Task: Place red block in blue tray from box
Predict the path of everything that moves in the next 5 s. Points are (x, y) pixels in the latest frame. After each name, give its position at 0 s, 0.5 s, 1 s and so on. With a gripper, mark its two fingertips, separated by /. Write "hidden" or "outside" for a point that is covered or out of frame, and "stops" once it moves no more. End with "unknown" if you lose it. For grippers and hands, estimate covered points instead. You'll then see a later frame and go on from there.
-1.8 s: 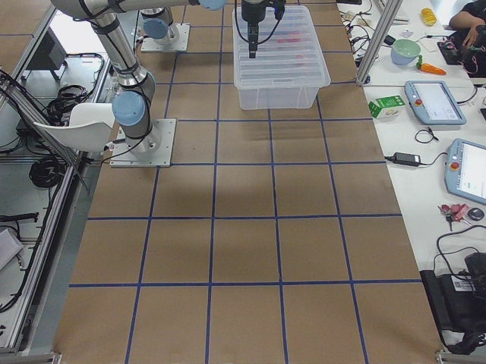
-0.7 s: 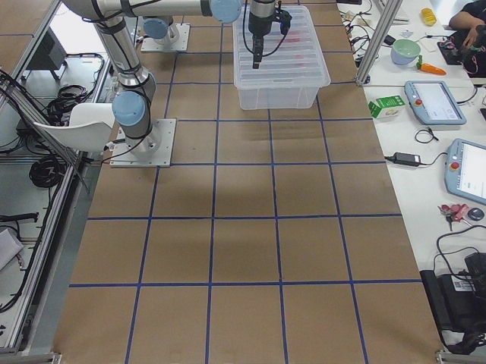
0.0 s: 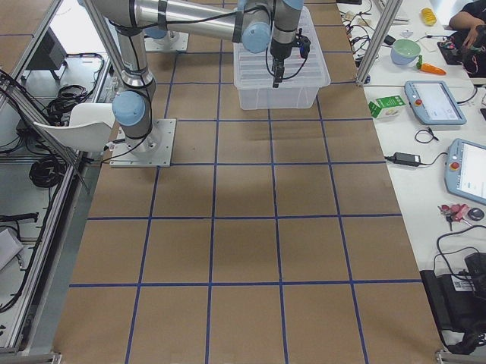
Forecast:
clear plastic box lid: (277, 44) (277, 44) (277, 45) (278, 47) (279, 49) (280, 53) (280, 57) (280, 61) (280, 65) (280, 68) (280, 70)
robot's right gripper: (275, 72)/(276, 87) (278, 82)/(279, 97) (280, 85)/(281, 100) (283, 88)/(284, 104) (284, 92)/(285, 107) (286, 97)/(285, 113) (286, 102)/(286, 117) (286, 106)/(287, 121) (285, 112)/(287, 127) (285, 114)/(288, 130) (285, 116)/(288, 132)

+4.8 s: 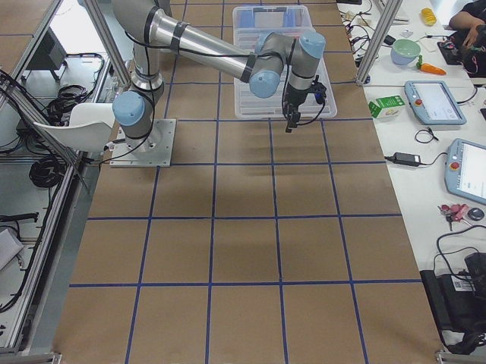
robot's left gripper: outside outside outside (258, 3)/(258, 13) (259, 15)/(259, 25) (259, 24)/(259, 33) (257, 31)/(258, 40) (256, 35)/(257, 44) (254, 39)/(254, 48) (254, 43)/(254, 47) (256, 38)/(256, 41)
robot's right gripper: (285, 115)/(288, 131) (285, 117)/(288, 133) (284, 119)/(287, 134) (284, 107)/(288, 122) (277, 91)/(280, 106) (270, 85)/(272, 100) stops

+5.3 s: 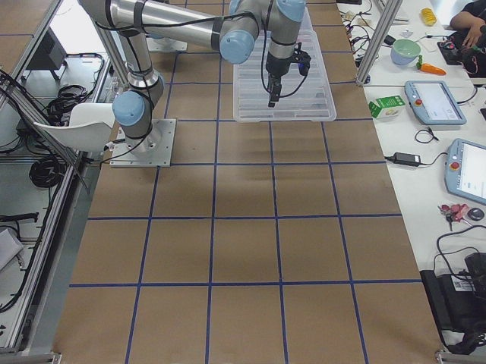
clear plastic box lid: (279, 72) (279, 72) (279, 71) (279, 71) (279, 70) (279, 63) (278, 56) (278, 49) (277, 47) stops
robot's left gripper: (258, 28)/(258, 32) (260, 4)/(260, 8) outside outside (262, 9)/(261, 11) (264, 9)/(262, 14) outside/(262, 2) outside outside outside outside
robot's right gripper: (270, 89)/(271, 106) (275, 105)/(275, 123) (273, 120)/(272, 138) (276, 129)/(275, 147) (276, 123)/(277, 141) (278, 114)/(279, 131) (278, 103)/(279, 119) (278, 93)/(278, 108) (277, 89)/(277, 105) (278, 87)/(278, 102) (275, 69)/(275, 85)

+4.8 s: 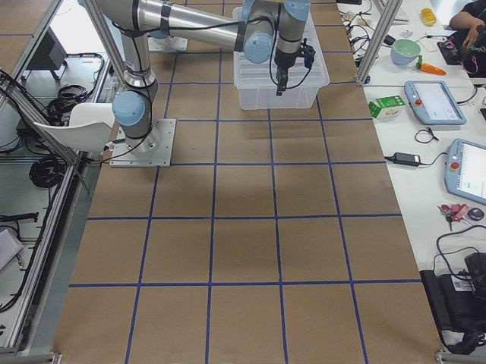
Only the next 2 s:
robot's right gripper: (279, 79)/(279, 95) (268, 57)/(267, 74) (261, 52)/(259, 68) stops

